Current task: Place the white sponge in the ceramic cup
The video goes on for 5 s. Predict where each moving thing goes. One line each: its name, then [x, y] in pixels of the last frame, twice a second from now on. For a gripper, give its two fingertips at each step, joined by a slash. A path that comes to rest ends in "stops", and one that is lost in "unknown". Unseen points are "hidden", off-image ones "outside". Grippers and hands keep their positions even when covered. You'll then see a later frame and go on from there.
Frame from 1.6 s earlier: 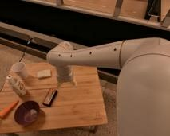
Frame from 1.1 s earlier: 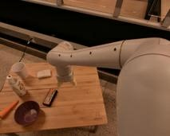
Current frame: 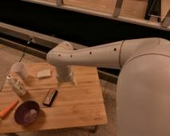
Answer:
robot's right gripper: [60, 89]/[77, 87] [60, 89]/[77, 87] [60, 89]/[77, 87] [57, 87]/[73, 83] [54, 84]/[70, 78] [54, 76]/[68, 70] [52, 70]/[65, 63] [48, 68]/[59, 60] [49, 67]/[59, 58] [50, 68]/[59, 58] [52, 68]/[59, 58]

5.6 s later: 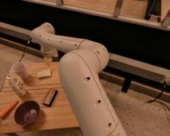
robot's right gripper: [50, 68]/[56, 57] [47, 68]/[53, 57] [44, 69]/[49, 59] [43, 72]/[47, 61] [43, 74]/[46, 64] [43, 76]/[46, 66] [42, 77]/[45, 67] [42, 78]/[44, 68] [42, 80]/[45, 70] [43, 81]/[45, 71] [44, 82]/[46, 72]

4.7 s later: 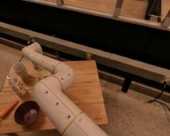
white sponge: [44, 74] [45, 73] [45, 73] [42, 68] hidden hidden [30, 55] [27, 58] [27, 62] [25, 60] [23, 58]
robot's right gripper: [43, 81]/[46, 72] [44, 82]/[46, 73] [44, 81]/[46, 72] [42, 68]/[43, 67] [40, 60]/[40, 59] [34, 60]/[34, 59] [27, 57]/[28, 56] [24, 61]/[25, 60] [26, 63]/[26, 62] [25, 61]/[26, 60] [24, 60]/[24, 59]

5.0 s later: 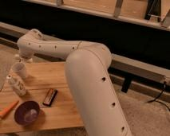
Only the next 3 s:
white sponge: [23, 58] [19, 59] [15, 59] [11, 60] [12, 62] [14, 64] [13, 64]
robot's right gripper: [24, 60]/[24, 59] [19, 61]/[20, 59] [14, 62]/[14, 61] [11, 61]/[12, 60] [12, 63]/[13, 62] [15, 66]/[15, 65] [14, 65]/[14, 64]

